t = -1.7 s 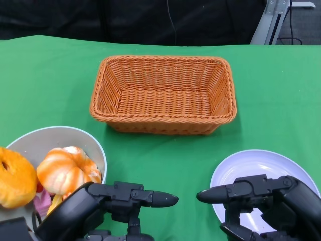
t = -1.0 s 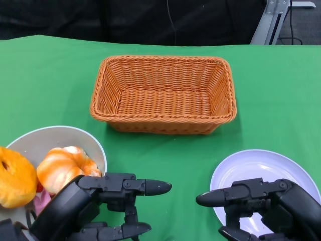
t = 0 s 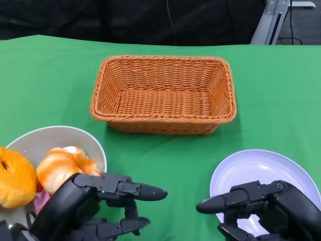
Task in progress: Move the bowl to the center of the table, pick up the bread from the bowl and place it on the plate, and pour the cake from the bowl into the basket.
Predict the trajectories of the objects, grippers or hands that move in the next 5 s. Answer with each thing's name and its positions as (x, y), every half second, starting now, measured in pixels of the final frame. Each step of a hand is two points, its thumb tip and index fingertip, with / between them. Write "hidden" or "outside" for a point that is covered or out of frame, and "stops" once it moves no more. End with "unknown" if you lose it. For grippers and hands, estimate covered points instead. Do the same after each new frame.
gray bowl: (47, 181) (47, 181) (47, 181) (47, 181) (47, 181) (47, 181) (47, 181) (49, 182) (52, 182) (69, 184) (95, 185)
striped croissant bread: (69, 172) (69, 172) (69, 172) (69, 172) (69, 172) (69, 172) (69, 172) (71, 172) (73, 172) (89, 174) (112, 174)
golden ring-shaped bread: (9, 177) (9, 177) (9, 177) (9, 177) (9, 177) (9, 177) (9, 177) (11, 179) (15, 182) (30, 187) (55, 192)
chocolate cake slice: hidden hidden hidden hidden (73, 206) (73, 206) (73, 206) (77, 206) (81, 205) (101, 207) (129, 205)
yellow cake slice: hidden hidden hidden hidden (57, 208) (57, 208) (57, 208) (60, 208) (64, 208) (83, 210) (110, 210)
purple cake slice: (40, 201) hidden hidden hidden (40, 201) (40, 201) (40, 201) (43, 202) (46, 202) (63, 205) (88, 208)
pink striped cake slice: hidden hidden hidden hidden hidden hidden hidden hidden hidden (70, 184) (92, 183)
left robot hand: (148, 221)/(166, 194) (139, 206)/(152, 188) (130, 190)/(139, 182) (94, 156)/(99, 148) (39, 110)/(43, 94) outside outside outside (9, 160)/(0, 134) (23, 167)/(16, 137) (50, 176)/(40, 144)
right robot hand: (219, 227)/(198, 207) (220, 226)/(205, 213) (221, 225)/(212, 218) (221, 224)/(215, 220) (220, 224)/(214, 220) (219, 224)/(213, 220) (218, 222)/(211, 218) (218, 221)/(210, 217) (217, 220)/(210, 217) (216, 221)/(209, 217) (216, 222)/(208, 219)

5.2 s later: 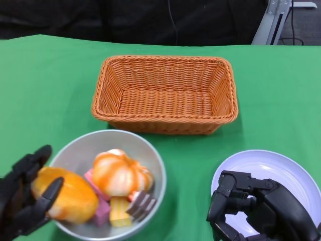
gray bowl: (106, 185) (122, 185) (138, 184) (154, 183) stops
striped croissant bread: (121, 174) (135, 173) (149, 171) (162, 170) stops
golden ring-shaped bread: (65, 194) (83, 196) (102, 198) (120, 200) stops
chocolate cake slice: (141, 205) (159, 202) (176, 198) (194, 195) (194, 195) (194, 195) (194, 195) (194, 195) (194, 195) (194, 195) hidden
yellow cake slice: (120, 209) (136, 207) (152, 205) (169, 203) stops
purple cake slice: (98, 209) (114, 209) (130, 209) (145, 208) stops
pink striped cake slice: (100, 183) (114, 183) (128, 182) (142, 181) stops
left robot hand: (61, 179)/(49, 147) (76, 182)/(64, 149) (90, 184)/(79, 151) (104, 186)/(94, 153) (94, 177)/(77, 137) (80, 154)/(76, 125) (72, 141)/(77, 126) (72, 139)/(76, 131) (73, 140)/(76, 133) (75, 143)/(78, 137) (78, 146)/(81, 140)
right robot hand: (216, 223)/(208, 219) (216, 223)/(208, 220) (216, 223)/(208, 220) (216, 223)/(208, 220) (216, 223)/(208, 220) (217, 224)/(210, 219) (226, 219)/(217, 211) (227, 210)/(213, 188) (207, 207)/(189, 163) (179, 201)/(166, 151) (162, 200)/(150, 149)

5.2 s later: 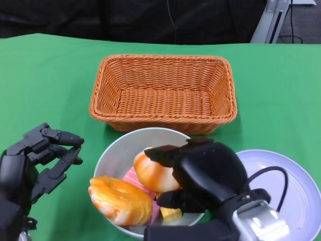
striped croissant bread: (162, 170) (162, 170) (161, 172) (160, 173) (159, 174) (158, 173) (156, 172) (152, 164) (155, 154) (175, 151) (204, 150)
left robot hand: (79, 147)/(83, 141) (82, 147)/(85, 142) (83, 149)/(86, 144) (83, 151)/(87, 146) (84, 153)/(89, 148) (85, 154)/(90, 149) (85, 156)/(91, 151) stops
right robot hand: (157, 201)/(145, 152) (167, 206)/(149, 158) (163, 204)/(148, 156) (160, 202)/(147, 155) (156, 200)/(145, 154) (154, 198)/(142, 154) (151, 195)/(140, 154) (147, 187)/(137, 147) (151, 177)/(142, 135) (172, 175)/(163, 130) (202, 174)/(194, 130)

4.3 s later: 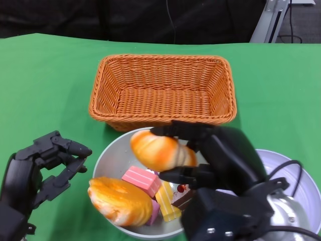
striped croissant bread: (163, 151) (192, 150) (221, 149) (241, 152) (254, 157) (265, 163) (261, 170) (258, 174) (255, 177) (250, 181) (246, 185)
right robot hand: (160, 175)/(151, 131) (190, 175)/(181, 130) (220, 174)/(212, 129) (239, 176)/(232, 133) (249, 180)/(246, 139) (257, 184)/(255, 146) (252, 190)/(251, 154) (249, 194)/(246, 158) (247, 198)/(243, 160) (246, 210)/(238, 165) (242, 219)/(231, 166)

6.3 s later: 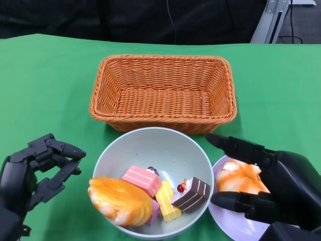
left robot hand: (79, 159)/(85, 154) (81, 159)/(88, 154) (84, 159)/(91, 154) (86, 159)/(93, 153) (85, 156)/(92, 150) (83, 154)/(91, 147) (81, 152)/(88, 146) stops
right robot hand: (212, 199)/(207, 137) (190, 207)/(179, 148) (169, 215)/(150, 159) (150, 222)/(127, 170) (145, 229)/(120, 176) (140, 237)/(114, 183) (139, 236)/(114, 181) (137, 234)/(117, 178) (134, 232)/(120, 178) (130, 231)/(123, 178) (128, 229)/(122, 177)

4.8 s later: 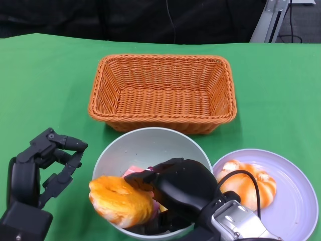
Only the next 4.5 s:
golden ring-shaped bread: (121, 201) (121, 201) (120, 200) (125, 188) (127, 175) (129, 154) (139, 139) (191, 129) (242, 131) (271, 144)
yellow cake slice: (168, 201) hidden hidden (165, 209) (164, 207) stops
purple cake slice: (145, 208) hidden hidden (137, 204) stops
pink striped cake slice: (142, 181) (143, 181) (145, 181) hidden (152, 175) stops
left robot hand: (81, 152)/(87, 146) (80, 150)/(85, 144) (81, 148)/(86, 143) (81, 149)/(86, 143) (81, 149)/(86, 144) (81, 149)/(86, 144) (80, 150)/(85, 145) (75, 150)/(80, 144) (70, 149)/(75, 143) (66, 150)/(71, 144)
right robot hand: (128, 229)/(125, 178) (129, 229)/(118, 176) (129, 227)/(116, 176) (133, 213)/(120, 171) (139, 195)/(125, 159) (143, 175)/(128, 137) (156, 164)/(138, 120) (205, 159)/(187, 110) (246, 165)/(239, 113) (282, 179)/(269, 124)

